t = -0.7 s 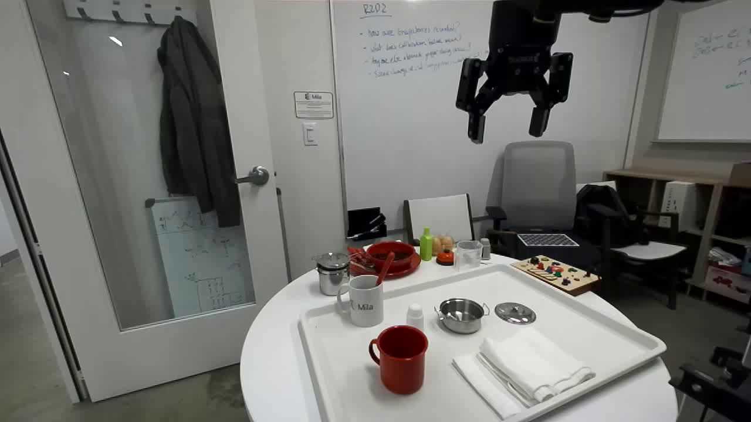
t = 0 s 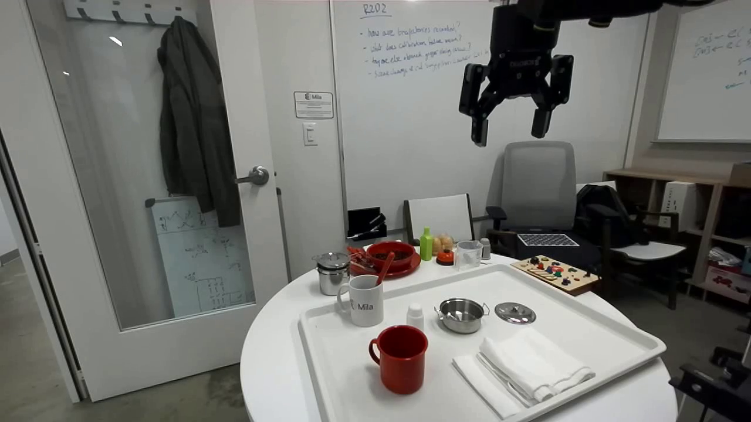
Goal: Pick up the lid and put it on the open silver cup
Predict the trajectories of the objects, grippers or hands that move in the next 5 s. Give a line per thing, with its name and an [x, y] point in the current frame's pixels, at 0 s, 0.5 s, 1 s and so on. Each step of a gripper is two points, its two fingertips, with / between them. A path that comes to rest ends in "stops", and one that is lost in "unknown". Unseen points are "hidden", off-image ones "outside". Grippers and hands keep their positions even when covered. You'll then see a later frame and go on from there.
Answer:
gripper: [533, 135]/[479, 144] [535, 161]/[488, 173] [553, 193]/[508, 204] [548, 221]/[506, 234] [556, 215]/[514, 231] [558, 248]/[520, 264] [530, 278]/[497, 289] [528, 279]/[495, 291] [522, 304]/[494, 313] [528, 308]/[502, 316] [510, 308]/[498, 311]

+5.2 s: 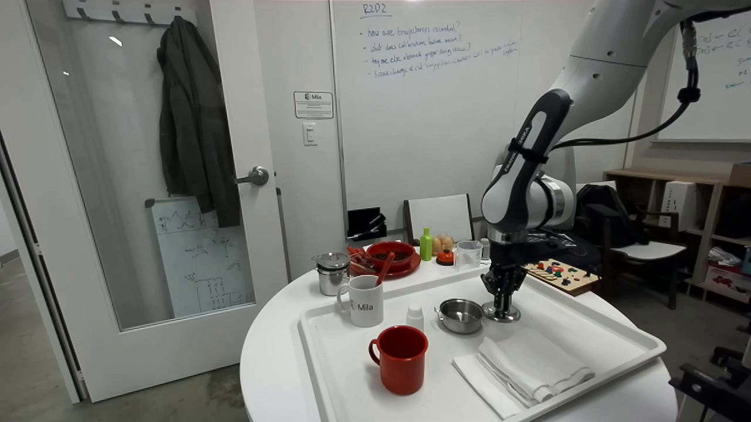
small silver lid: [501, 312] [494, 297] [488, 282] [480, 271] [468, 280] [456, 288] [455, 299] [461, 309] stops
gripper: [505, 308]/[499, 310] [501, 303]/[496, 304] [501, 275]/[496, 277] [482, 264]/[476, 266] [463, 269]/[458, 271] [460, 283]/[454, 285] [460, 295]/[455, 297] [467, 305]/[461, 307] [471, 303]/[455, 310] [467, 293]/[441, 302] [477, 272]/[451, 277]

